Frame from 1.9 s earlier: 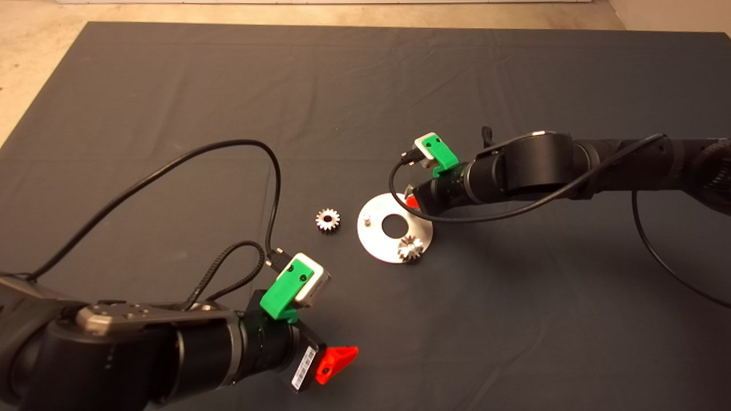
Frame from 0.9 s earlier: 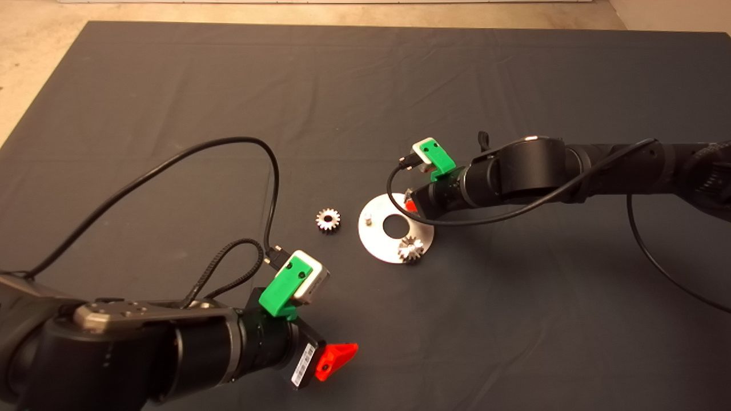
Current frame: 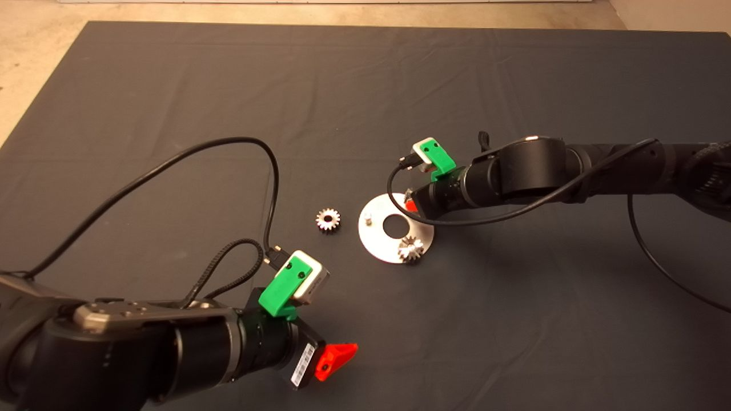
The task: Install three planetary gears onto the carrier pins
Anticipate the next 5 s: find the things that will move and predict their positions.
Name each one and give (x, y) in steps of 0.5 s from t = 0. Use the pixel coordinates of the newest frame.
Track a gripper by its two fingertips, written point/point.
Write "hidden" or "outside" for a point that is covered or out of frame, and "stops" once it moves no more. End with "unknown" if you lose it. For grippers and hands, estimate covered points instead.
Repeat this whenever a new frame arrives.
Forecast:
robot's left gripper: (302, 309)/(348, 346) (301, 308)/(347, 345) (301, 308)/(347, 345) (297, 307)/(343, 343) (287, 290)/(332, 326) (279, 271)/(321, 307) (280, 249)/(316, 283) (286, 211)/(322, 246) (295, 213)/(331, 248) (302, 227)/(340, 263) (299, 225)/(337, 258)
robot's right gripper: (410, 202)/(424, 194) (408, 202)/(427, 193) (407, 203)/(430, 191) (411, 196)/(439, 182) (471, 181)/(503, 167) (501, 236)/(532, 212) (501, 259)/(532, 236) (500, 260)/(531, 237) (508, 258)/(540, 237) (503, 277)/(534, 256) (501, 275)/(533, 254)

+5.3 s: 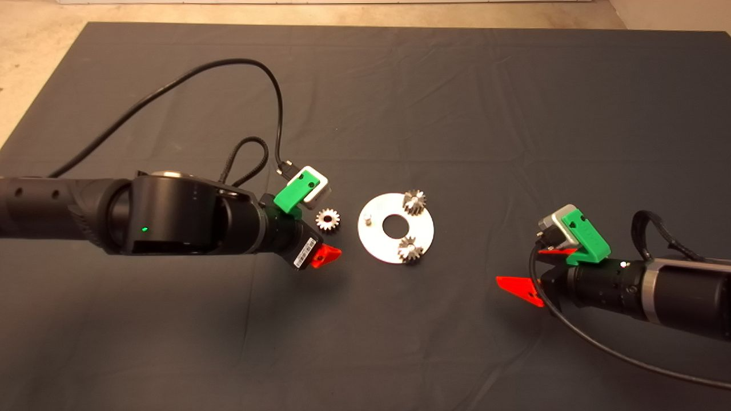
robot's left gripper: (297, 219)/(334, 250) (308, 213)/(344, 241) (310, 216)/(345, 243) (315, 211)/(349, 238) (317, 216)/(351, 243) (317, 215)/(350, 241) (321, 217)/(349, 240) (322, 218)/(346, 238) (325, 213)/(348, 233) stops
robot's right gripper: (502, 275)/(533, 254) (503, 274)/(534, 254) (503, 273)/(534, 253) (503, 273)/(535, 253) (504, 273)/(536, 253) (504, 273)/(536, 253) (507, 272)/(539, 253) (510, 272)/(542, 253) (515, 271)/(547, 252) stops

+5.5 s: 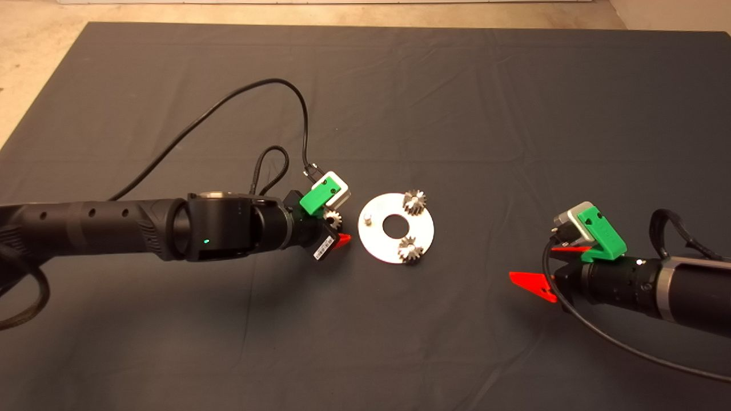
small silver gear: (331, 220) (331, 221) (331, 221) (331, 221) (331, 221) (331, 221) (331, 222) (330, 223) (341, 217) (358, 217) (363, 213)
robot's left gripper: (323, 213)/(345, 236) (322, 217)/(343, 240) (323, 217)/(341, 237) (323, 218)/(339, 235) (324, 218)/(337, 232) (325, 219)/(336, 231) (326, 220)/(335, 231) (323, 224)/(332, 234) (339, 213)/(348, 224) (357, 214)/(365, 226) (356, 210)/(364, 221)

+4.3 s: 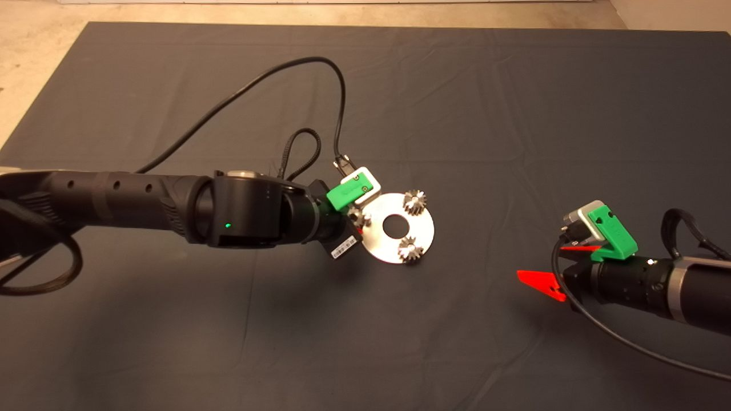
small silver gear: (354, 218) (364, 214) (362, 210) (367, 209) (372, 207) (373, 208) (373, 209) (373, 209) (373, 209) (367, 208) (365, 208)
robot's left gripper: (348, 215)/(356, 226) (359, 213)/(367, 224) (356, 208)/(365, 219) (357, 207)/(365, 217) (368, 207)/(376, 217) (367, 209)/(376, 219) (367, 208)/(375, 219) (366, 208)/(374, 218) (366, 208)/(374, 218) (359, 206)/(367, 216) (357, 206)/(365, 216)

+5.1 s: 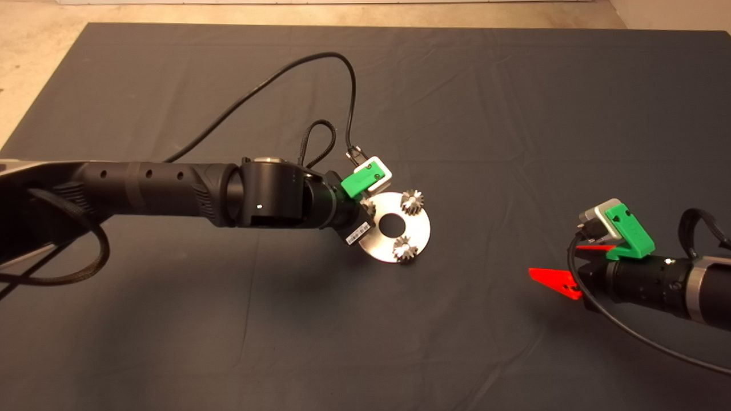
robot's left gripper: (358, 206)/(366, 216) (361, 206)/(369, 216) (361, 206)/(369, 216) (361, 205)/(370, 217) (360, 205)/(370, 218) (359, 205)/(370, 217) (359, 204)/(371, 218) (359, 204)/(371, 218) (358, 202)/(372, 219) (358, 203)/(376, 226) (349, 228)/(371, 261)
robot's right gripper: (535, 266)/(569, 249) (535, 266)/(569, 249) (535, 266)/(569, 249) (535, 266)/(569, 249) (535, 266)/(569, 249) (535, 266)/(569, 249) (535, 266)/(569, 249) (535, 266)/(569, 249) (535, 266)/(569, 249) (535, 267)/(568, 249) (498, 273)/(529, 249)

